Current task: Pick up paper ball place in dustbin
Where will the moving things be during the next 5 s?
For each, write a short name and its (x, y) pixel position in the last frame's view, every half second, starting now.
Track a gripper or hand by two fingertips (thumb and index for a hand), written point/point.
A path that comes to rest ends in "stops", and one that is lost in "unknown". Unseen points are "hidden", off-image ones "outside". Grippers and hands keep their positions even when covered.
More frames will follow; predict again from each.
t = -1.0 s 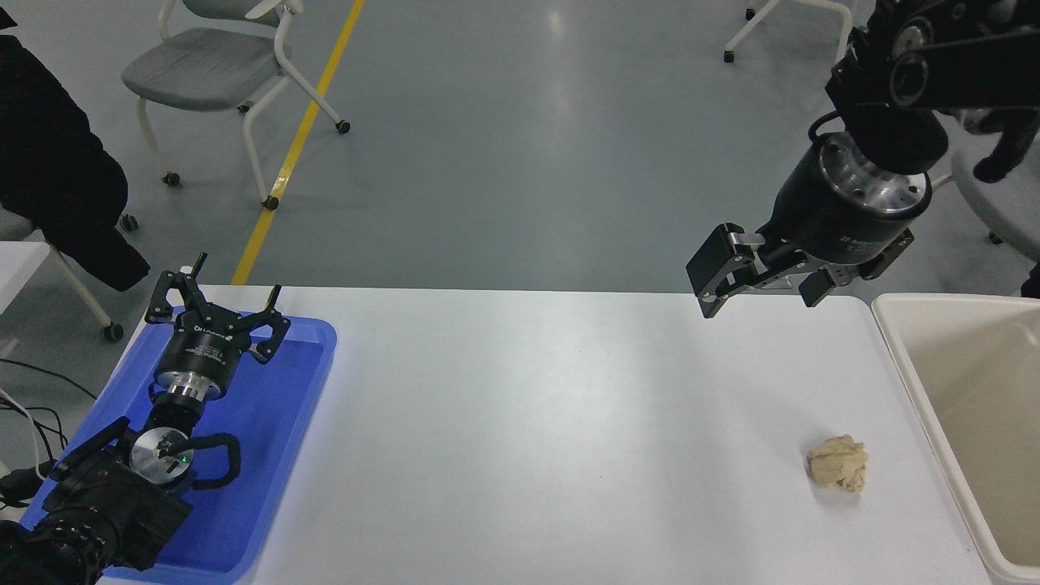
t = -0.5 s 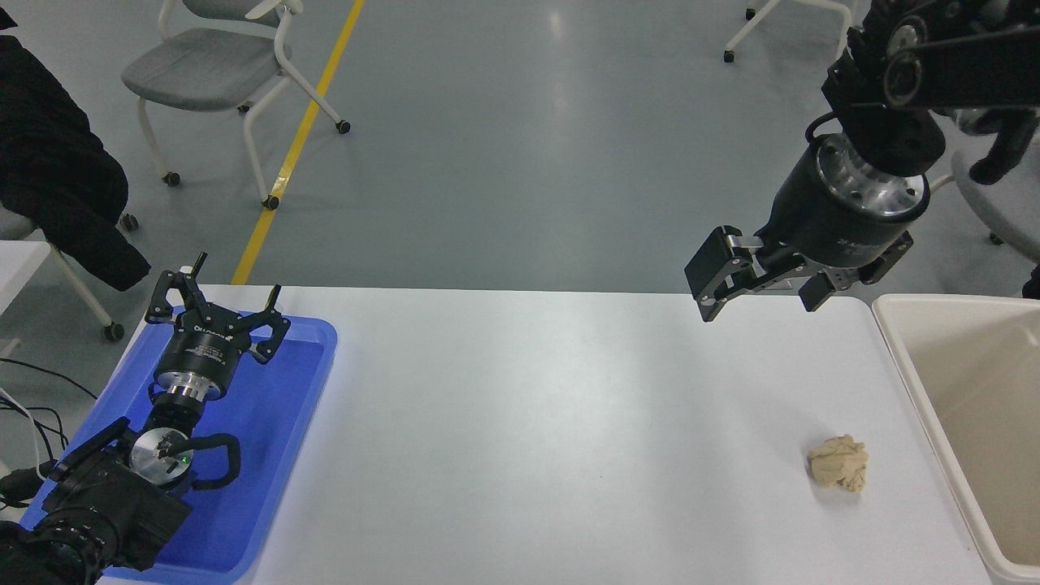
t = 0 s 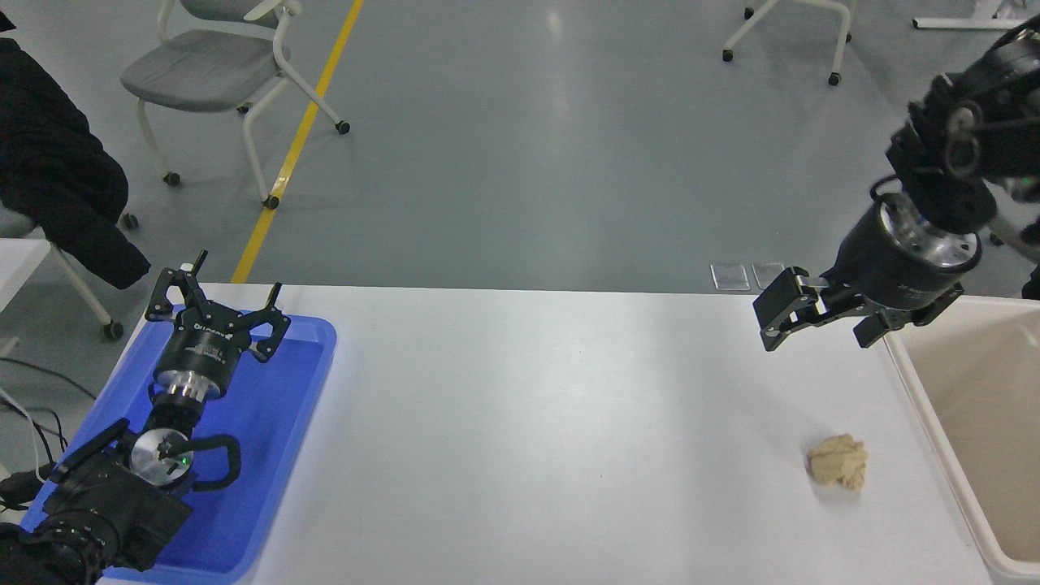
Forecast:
crumpled brown paper ball: (839, 463) (839, 463) (839, 464) (841, 463) (849, 431) (912, 337) (957, 281) hidden hidden (1008, 434) (996, 449)
person's hand: outside outside outside outside outside outside (978, 172)/(986, 185) (977, 193)/(986, 207) outside outside outside
robot's right gripper: (773, 341)/(860, 338) (825, 398)/(899, 399) (831, 445)/(900, 449) (835, 454)/(857, 456) (848, 435)/(848, 435) (911, 319)/(911, 319) (985, 264)/(985, 264) outside outside (1017, 429)/(1017, 429) (963, 428)/outside

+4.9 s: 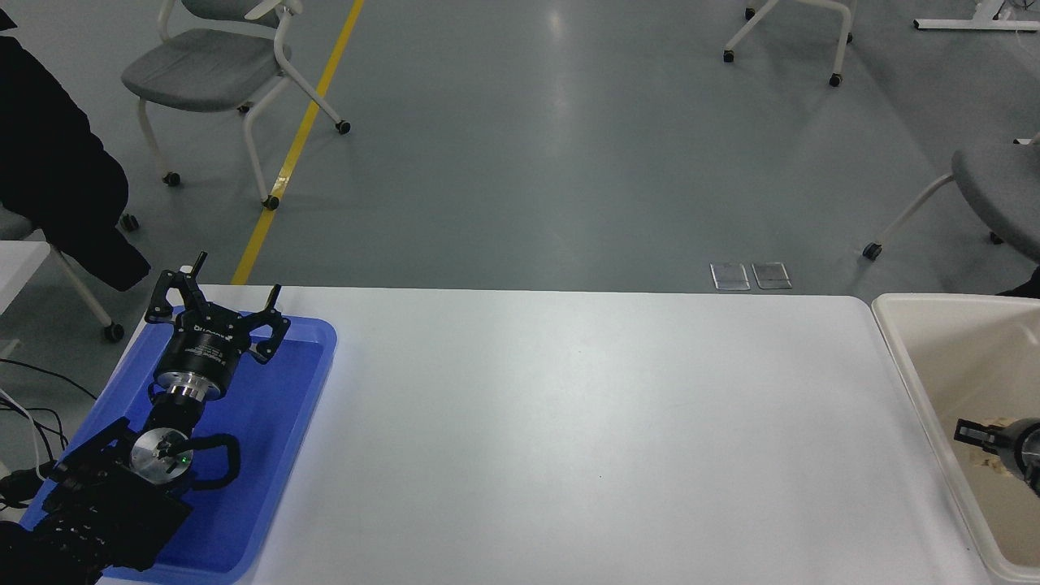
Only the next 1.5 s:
person's hand: outside (1009, 215)/(1020, 226) (975, 167)/(983, 180) outside
robot's right gripper: (963, 429)/outside (955, 386)/(1028, 417) (837, 288)/(847, 344) (723, 227)/(685, 282)

